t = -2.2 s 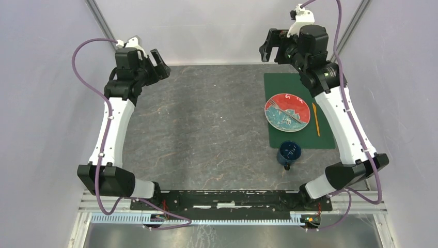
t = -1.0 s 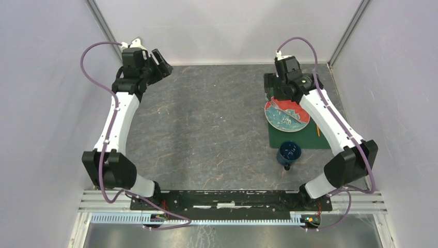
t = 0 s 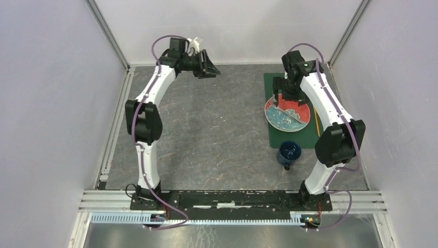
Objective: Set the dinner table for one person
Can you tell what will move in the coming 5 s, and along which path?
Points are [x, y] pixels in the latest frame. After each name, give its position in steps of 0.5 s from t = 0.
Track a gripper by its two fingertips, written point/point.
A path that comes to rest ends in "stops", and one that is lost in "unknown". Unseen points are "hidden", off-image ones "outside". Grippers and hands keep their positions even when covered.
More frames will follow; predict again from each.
red and teal plate: [287, 112] [287, 112] [287, 112] [287, 112] [287, 112] [287, 112] [287, 112] [287, 112] [286, 110] [291, 108] [302, 110]
silver fork: [286, 112] [286, 112] [286, 112] [286, 112] [286, 112] [286, 112] [286, 112] [286, 112] [284, 110] [289, 108] [301, 110]
robot's left gripper: [216, 76]/[220, 73] [228, 89]/[231, 86] [230, 92]/[233, 89] [233, 91]/[236, 88] [255, 95]/[257, 93] [254, 101]/[256, 99] [251, 103]/[253, 101] [247, 101]/[250, 98] [246, 102]/[249, 99] stops
robot's right gripper: [277, 105]/[298, 105] [277, 88]/[295, 94] [263, 102]/[280, 107] [282, 101]/[299, 108] [298, 103]/[314, 111] [302, 118]/[318, 128] [298, 115]/[311, 124] [302, 116]/[308, 121] [306, 117]/[306, 117] [312, 115]/[312, 115] [326, 122]/[326, 122]

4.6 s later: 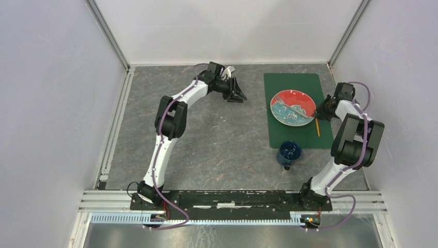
red and teal plate: [293, 108] [306, 112] [307, 112] [305, 110] [304, 108] [303, 107] [303, 106] [282, 93] [271, 92] [266, 91] [258, 90]
silver fork: [292, 108] [304, 111] [306, 112] [305, 110] [303, 108] [302, 106] [301, 105] [281, 93] [270, 91] [265, 90] [254, 89]
green placemat: [297, 110] [308, 114] [309, 114] [309, 114] [309, 114] [308, 114] [308, 113] [288, 99] [279, 97] [275, 97] [269, 97]
thin orange knife: [316, 119] [326, 125] [327, 127] [327, 127] [327, 127] [327, 126] [327, 125] [306, 109] [296, 105] [292, 105] [287, 104]
robot's left gripper: [244, 102]/[247, 100] [243, 103]/[246, 101] [243, 102]/[246, 100] [242, 101]/[244, 99] [238, 99]/[241, 97] [237, 99]/[240, 96] [236, 98]/[239, 96] [235, 99]/[238, 97] [233, 97]/[236, 94] [231, 96]/[235, 93] [233, 91]/[236, 88]
robot's right gripper: [315, 116]/[315, 116] [328, 124]/[328, 124] [321, 130]/[321, 130] [315, 123]/[316, 125] [317, 115]/[325, 122] [321, 114]/[328, 120] [321, 115]/[323, 117] [301, 100]/[302, 101] [290, 97]/[291, 97] [284, 95]/[284, 96] [277, 89]/[278, 89]

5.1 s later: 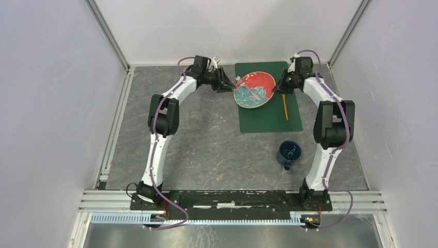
red and teal plate: [255, 90] [242, 102] [239, 105] [238, 103] [237, 103] [238, 103] [238, 102] [239, 100] [242, 99] [241, 98] [241, 90]
silver fork: [248, 88] [231, 104] [228, 105] [227, 105] [227, 105] [227, 104] [227, 102] [228, 100] [231, 98] [232, 96] [234, 88]
green placemat: [266, 97] [254, 104] [250, 106] stops
thin orange knife: [285, 104] [272, 108] [269, 109] stops
robot's left gripper: [233, 90]/[236, 88] [230, 89]/[233, 86] [223, 90]/[226, 87] [212, 98]/[216, 95] [214, 110]/[218, 108] [217, 106]/[218, 106] [217, 104]/[218, 104] [219, 101]/[220, 101] [223, 98]/[223, 98] [222, 95]/[222, 95] [223, 85]/[223, 85]
robot's right gripper: [272, 91]/[273, 91] [261, 105]/[262, 105] [259, 109]/[259, 109] [258, 103]/[258, 103] [258, 103]/[258, 103] [258, 103]/[258, 103] [258, 102]/[258, 102] [258, 103]/[258, 103] [261, 105]/[261, 105] [259, 104]/[259, 104] [259, 100]/[259, 100]

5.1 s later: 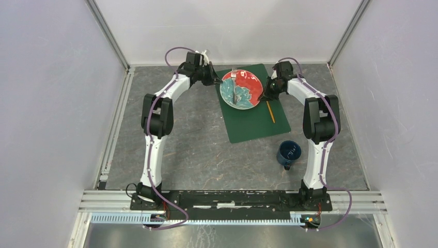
red and teal plate: [241, 89] [251, 91] [263, 92] [272, 97] [280, 105] [287, 115] [291, 125] [294, 130] stops
silver fork: [234, 86] [252, 91] [263, 92] [272, 96] [279, 105] [286, 115] [290, 125] [294, 130] stops
robot's left gripper: [224, 83]/[224, 83] [234, 86]/[234, 86] [244, 89]/[244, 89] [252, 92]/[252, 92] [258, 100]/[258, 100] [266, 110]/[266, 110] [270, 117]/[270, 117] [274, 122]/[274, 122] [274, 121]/[275, 121] [273, 120]/[275, 120] [252, 107]/[254, 106]
robot's right gripper: [259, 99]/[259, 99] [269, 100]/[269, 100] [282, 98]/[282, 98] [292, 103]/[292, 103] [299, 112]/[299, 112] [308, 122]/[308, 122] [312, 135]/[312, 135] [320, 141]/[320, 141] [320, 139]/[321, 139] [318, 131]/[325, 136] [279, 89]/[288, 93]

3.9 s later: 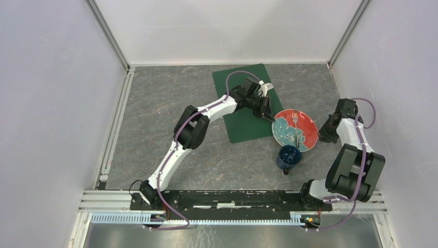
red and teal plate: [295, 130] [293, 130] [292, 130] [290, 130] [288, 129] [286, 129] [285, 129] [283, 129] [281, 129] stops
silver fork: [296, 130] [295, 130] [293, 130] [292, 130] [290, 129] [288, 129] [287, 129] [285, 129] [284, 129] stops
green placemat: [250, 103] [249, 102] [248, 102] [246, 102] [245, 101] [243, 101] [242, 101] [241, 100] [239, 100] stops
robot's left gripper: [274, 121]/[275, 121] [273, 120]/[275, 120] [254, 109]/[256, 108] [254, 105]/[256, 105] [249, 112]/[250, 112] [244, 116]/[245, 116] [239, 119]/[240, 118] [236, 120]/[236, 120] [234, 120]/[235, 120] [228, 119]/[228, 118] [220, 114]/[221, 114]
robot's right gripper: [321, 139]/[321, 140] [317, 131]/[325, 137] [286, 92]/[295, 97] [254, 93]/[262, 97] [248, 103]/[256, 106] [262, 106]/[270, 110] [274, 105]/[283, 109] [281, 103]/[289, 108] [246, 95]/[254, 99] [243, 113]/[252, 116] [246, 117]/[255, 119]

